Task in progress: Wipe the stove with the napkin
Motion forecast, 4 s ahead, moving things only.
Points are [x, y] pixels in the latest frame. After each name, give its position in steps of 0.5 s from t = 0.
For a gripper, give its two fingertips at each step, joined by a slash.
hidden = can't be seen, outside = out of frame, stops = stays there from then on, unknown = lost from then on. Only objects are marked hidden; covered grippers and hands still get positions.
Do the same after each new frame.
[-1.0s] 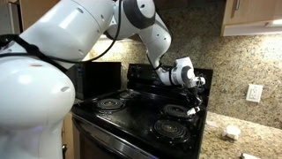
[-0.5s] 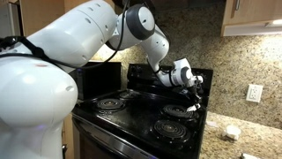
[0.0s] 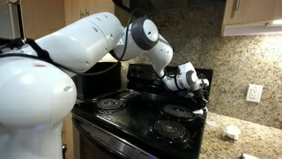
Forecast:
crumpled white napkin: [200, 111] [195, 108] [191, 105] [175, 102] [160, 102] [148, 104] [138, 107] [135, 109] [134, 109]
gripper: [205, 112]/[205, 111] [198, 111]/[197, 110] [189, 107]/[188, 107] [171, 104]/[170, 103] [157, 103]/[157, 103] [145, 106]/[144, 105] [135, 109]/[134, 109] [138, 100]/[133, 99] [146, 89]/[137, 87]

